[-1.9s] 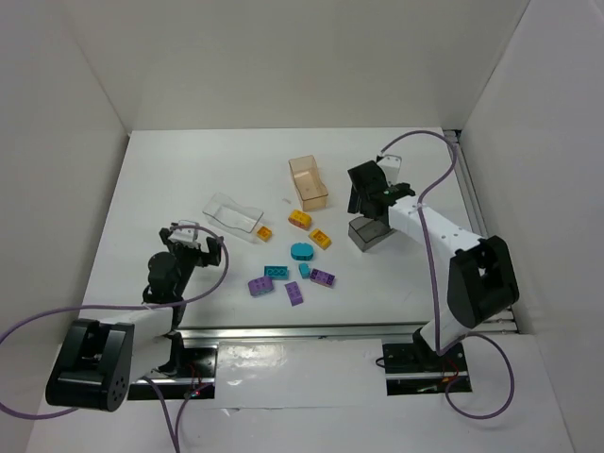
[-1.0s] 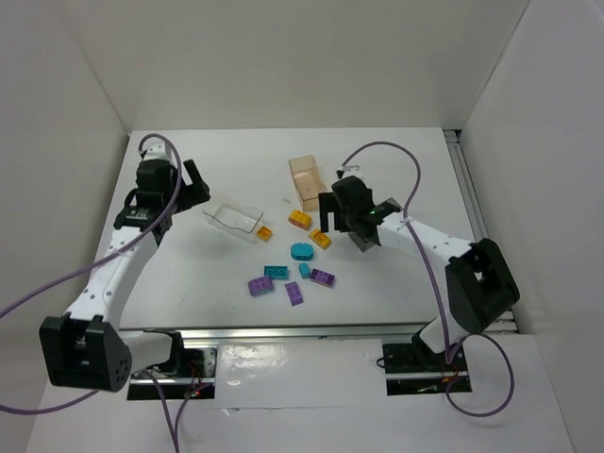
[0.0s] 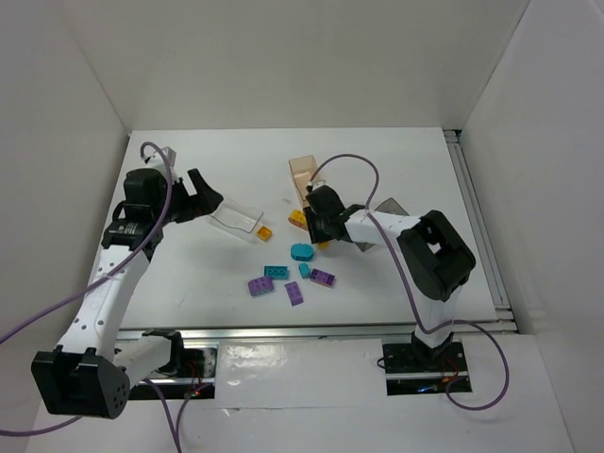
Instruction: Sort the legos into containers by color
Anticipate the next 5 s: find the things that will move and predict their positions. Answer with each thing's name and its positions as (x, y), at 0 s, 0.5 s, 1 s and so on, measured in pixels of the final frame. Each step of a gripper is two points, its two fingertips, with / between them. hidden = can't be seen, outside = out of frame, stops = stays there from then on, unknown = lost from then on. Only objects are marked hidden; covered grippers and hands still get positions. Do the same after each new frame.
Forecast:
yellow rectangular brick: (321, 241) hidden hidden hidden hidden hidden hidden hidden (379, 222) hidden (379, 222)
tall yellow brick: (300, 219) (300, 219) (300, 219) (300, 219) (301, 220) (303, 222) hidden hidden (375, 226) hidden (375, 226)
robot's left gripper: (193, 205)/(220, 197) (206, 214)/(233, 209) (202, 213)/(229, 207) (200, 211)/(228, 204) (198, 210)/(226, 202) (198, 210)/(226, 203) (198, 211)/(226, 203) (198, 211)/(226, 203) (182, 209)/(212, 198) (176, 209)/(206, 197) (177, 210)/(207, 198)
robot's right gripper: (313, 236)/(323, 234) (354, 196)/(365, 197) (359, 206)/(381, 212) (304, 219)/(328, 214) (287, 218)/(309, 210) (292, 222)/(301, 218) (349, 200)/(360, 201) (364, 205)/(386, 210) (278, 226)/(302, 216) (261, 244)/(279, 230) (272, 241)/(280, 235)

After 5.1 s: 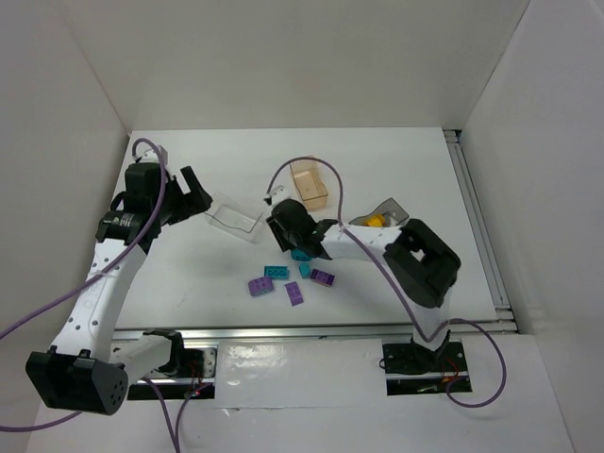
large purple brick: (261, 285) (261, 285) (261, 285) (261, 285) (261, 285) (261, 285) hidden hidden (237, 210) (231, 216) (224, 215)
robot's left gripper: (179, 210)/(209, 199) (215, 224)/(243, 220) (246, 247)/(272, 251) (236, 261)/(265, 261) (241, 280)/(271, 274) (246, 284)/(271, 277) (251, 286)/(273, 280) (243, 235)/(264, 229) (223, 208)/(246, 200) (217, 207)/(248, 197) (208, 199)/(240, 188)
robot's right gripper: (281, 237)/(290, 232) (362, 213)/(372, 216) (384, 206)/(400, 213) (369, 196)/(393, 205) (350, 203)/(377, 209) (347, 206)/(374, 211) (346, 207)/(373, 212) (343, 209)/(370, 213) (314, 240)/(343, 236) (284, 282)/(309, 268) (286, 296)/(298, 290)

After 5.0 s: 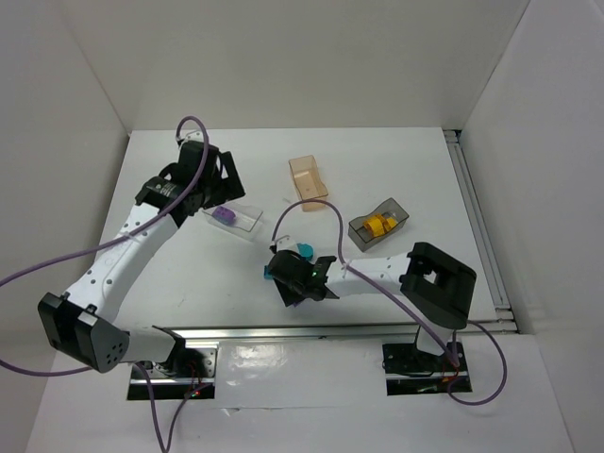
flat purple brick: (295, 295) hidden hidden (243, 224) stops
purple brick with orange print: hidden (322, 277) (322, 277) (322, 277) (322, 277) (326, 281) (317, 268) (256, 216) (246, 217) stops
robot's left gripper: (208, 199)/(240, 188) (197, 198)/(230, 187) (164, 194)/(196, 177) (171, 197)/(203, 181) (184, 201)/(214, 187) (186, 202)/(216, 188) (186, 202)/(216, 188) (172, 201)/(203, 185) (161, 200)/(192, 183) (168, 203)/(199, 186) (172, 203)/(202, 187)
robot's right gripper: (286, 296)/(298, 290) (265, 269)/(275, 263) (239, 212)/(255, 205) (269, 222)/(292, 215) (309, 276)/(334, 263) (315, 275)/(323, 270) (305, 262)/(315, 257) (241, 205)/(251, 199) (246, 213)/(266, 204) (292, 241)/(321, 234) (289, 252)/(316, 249)

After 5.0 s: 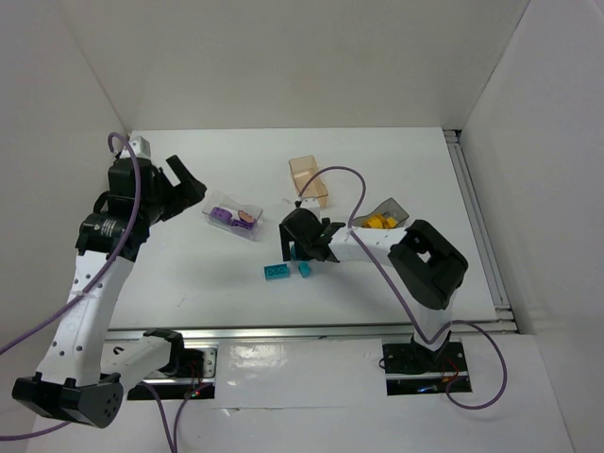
teal oval brick: (302, 251) hidden hidden (307, 181) (307, 183) (308, 185) hidden hidden hidden (307, 181) (307, 181)
small teal brick: (304, 270) (304, 270) (304, 270) (304, 270) hidden hidden hidden hidden hidden (312, 197) (312, 197)
robot's left gripper: (172, 203)/(202, 187) (173, 206)/(203, 190) (180, 216)/(210, 201) stops
robot's right gripper: (289, 253)/(317, 249) (291, 235)/(312, 234) (305, 167)/(326, 170) (304, 182)/(328, 183) (302, 259)/(324, 255) (297, 277)/(313, 272) (295, 251)/(302, 249) (303, 179)/(313, 178) (305, 214)/(322, 211) (273, 275)/(299, 261) (267, 278)/(288, 258)

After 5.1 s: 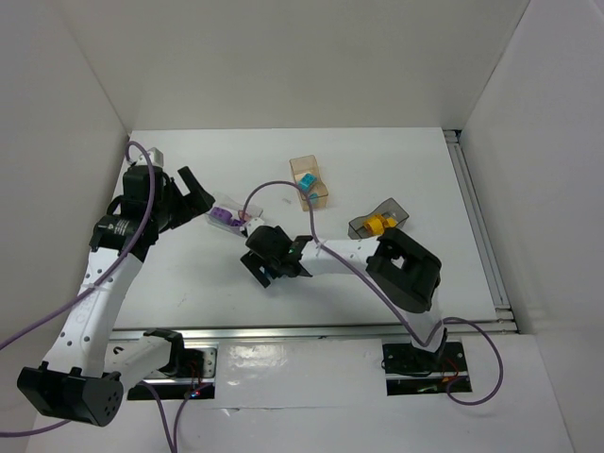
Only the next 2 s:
teal rectangular brick: (276, 272) hidden hidden hidden (313, 186)
robot's right gripper: (265, 274)/(285, 255) (275, 272)/(294, 257) (288, 259)/(297, 253) (314, 187)/(325, 186) (313, 184)/(342, 182)

